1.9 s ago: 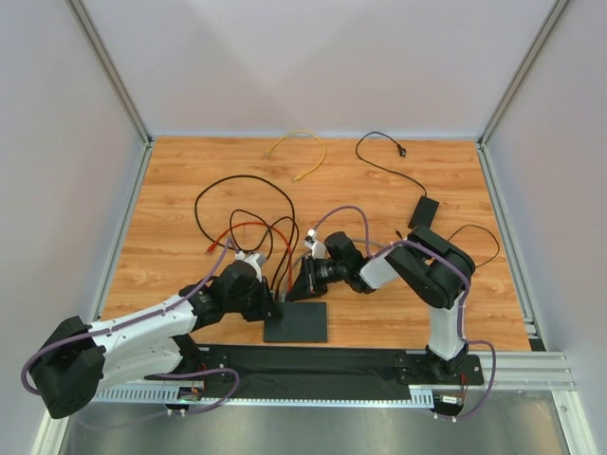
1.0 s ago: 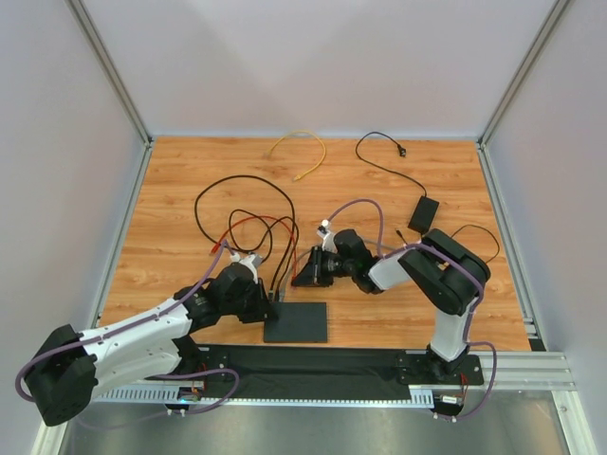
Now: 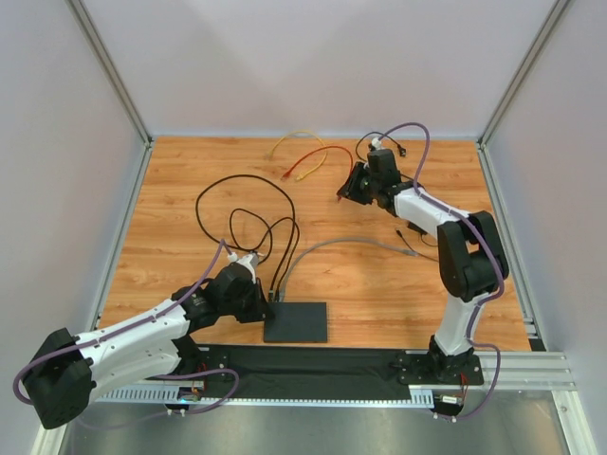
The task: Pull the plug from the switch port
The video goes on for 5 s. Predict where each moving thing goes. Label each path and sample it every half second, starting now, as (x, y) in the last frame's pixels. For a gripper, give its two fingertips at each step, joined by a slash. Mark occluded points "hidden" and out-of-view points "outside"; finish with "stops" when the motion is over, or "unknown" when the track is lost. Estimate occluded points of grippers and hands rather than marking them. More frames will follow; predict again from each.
grey ethernet cable: (337, 254) (337, 254) (337, 254) (337, 254) (336, 254) (331, 249) (325, 239) (335, 227) stops
robot's right gripper: (340, 192)/(344, 194) (327, 229)/(338, 229) (295, 272)/(301, 273) (290, 282)/(293, 282) (281, 288)/(285, 288) (277, 287)/(281, 287) (282, 283)/(284, 283) (295, 274)/(300, 274) (293, 278)/(303, 277) (295, 276)/(300, 276) (300, 279)/(307, 278)

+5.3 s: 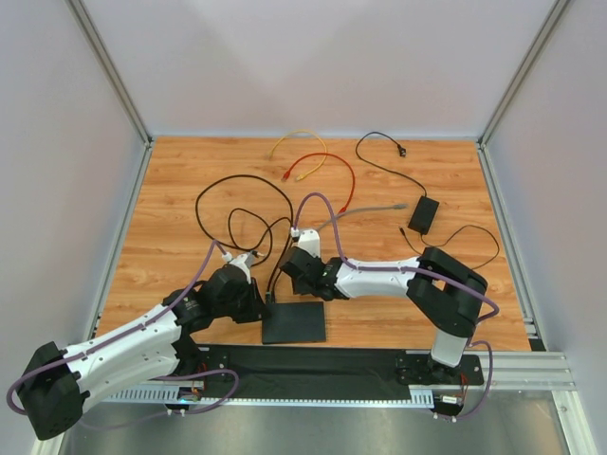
grey ethernet cable: (337, 227) (335, 227) (350, 215) (346, 181) (321, 165) (322, 175) stops
robot's right gripper: (298, 283)/(306, 281) (300, 280)/(302, 280) (323, 268)/(324, 267) (316, 206)/(317, 206) (284, 192)/(285, 192) (283, 191)/(289, 192) (302, 215)/(312, 215) (306, 248)/(316, 246) (288, 278)/(296, 274) (279, 286)/(287, 282) (279, 287)/(286, 285)

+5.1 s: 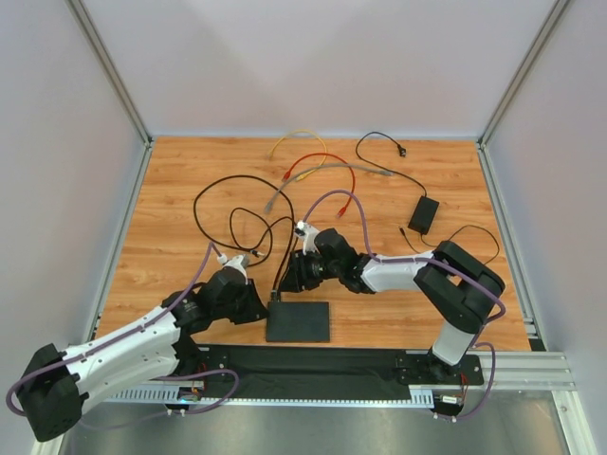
coiled thin black cable: (265, 241) (265, 241) (265, 241) (265, 241) (264, 241) (264, 241) (262, 240) (259, 239) (260, 237) (252, 229) (243, 241)
robot's left gripper: (264, 314)/(268, 313) (270, 315)/(273, 314) (274, 315)/(276, 314) stops
robot's right gripper: (280, 288)/(286, 285) (279, 291)/(284, 290) (280, 296)/(285, 295) (278, 298)/(282, 297) (277, 298)/(278, 297) (277, 297)/(278, 297) (275, 296)/(276, 296) (277, 289)/(278, 289) (283, 285)/(283, 285) (283, 240)/(283, 240) (288, 195)/(288, 195)

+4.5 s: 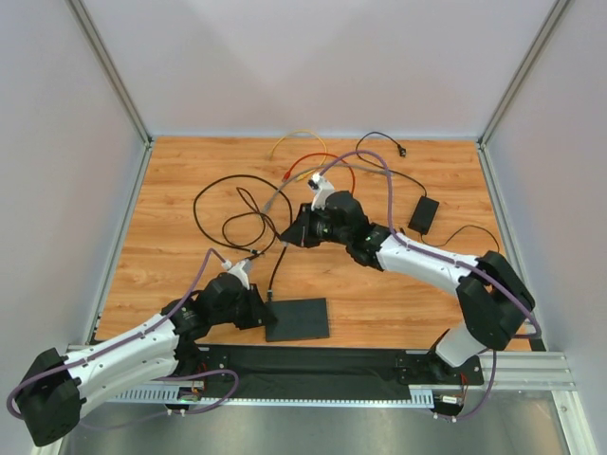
coiled thin black cable: (251, 228) (242, 242) (241, 243) (240, 243) (238, 243) (235, 240) (221, 220) (247, 179) (309, 154) (326, 158) (323, 167)
robot's left gripper: (273, 319)/(275, 319) (273, 319)/(275, 319) (257, 309)/(268, 306) (237, 279)/(251, 277) (231, 287)/(246, 284) (231, 287)/(245, 285) (225, 288)/(239, 285) (219, 288)/(234, 285) (221, 288)/(236, 285) (230, 290)/(245, 287) (240, 296)/(254, 293)
robot's right gripper: (282, 236)/(283, 235) (289, 193)/(289, 193) (270, 233)/(278, 230) (252, 268)/(260, 262) (253, 266)/(261, 260) (256, 264)/(256, 264) (243, 232)/(243, 232) (264, 185)/(264, 185) (319, 150)/(319, 150) (325, 172)/(325, 172) (320, 183)/(331, 180)

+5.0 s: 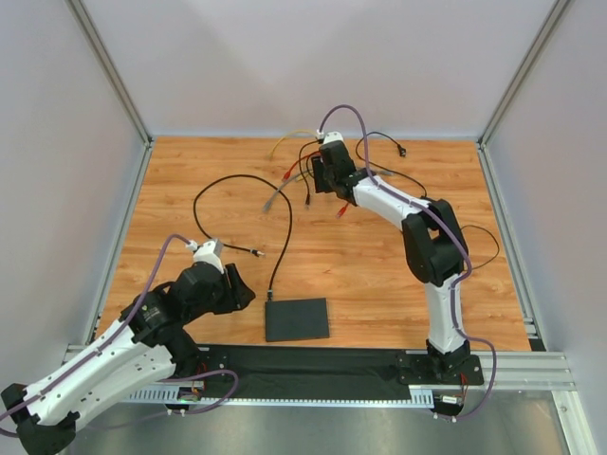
robot's left gripper: (240, 296)/(254, 293) (244, 306)/(256, 303) (262, 311)/(264, 311) (267, 317)/(268, 317) stops
robot's right gripper: (320, 183)/(331, 180) (301, 210)/(311, 208) (274, 278)/(279, 277) (273, 286)/(278, 285) (272, 293)/(276, 293) (269, 297)/(273, 296) stops

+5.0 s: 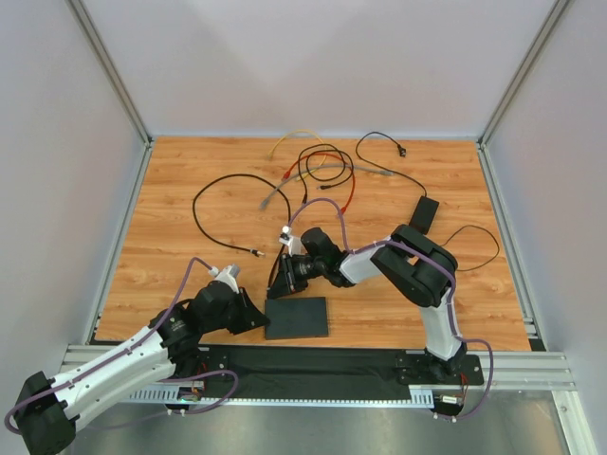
black network switch: (296, 318) (293, 313) (294, 309) (293, 310) (294, 310) (293, 302) (293, 301) (293, 303) (295, 310) stops
robot's left gripper: (267, 320)/(268, 320) (270, 321)/(270, 320) (271, 321)/(271, 321) (268, 316)/(270, 316) (274, 317)/(274, 317) (276, 318)/(276, 318) (269, 323)/(269, 323) (262, 301)/(271, 299) (257, 299)/(266, 298) (268, 314)/(272, 313) (273, 316)/(276, 315)
robot's right gripper: (269, 294)/(270, 294) (266, 290)/(267, 290) (270, 283)/(271, 283) (268, 286)/(269, 286) (270, 284)/(272, 283) (271, 274)/(272, 274) (271, 271)/(271, 271) (266, 275)/(274, 273) (267, 292)/(272, 291) (267, 286)/(272, 286) (267, 292)/(268, 292)

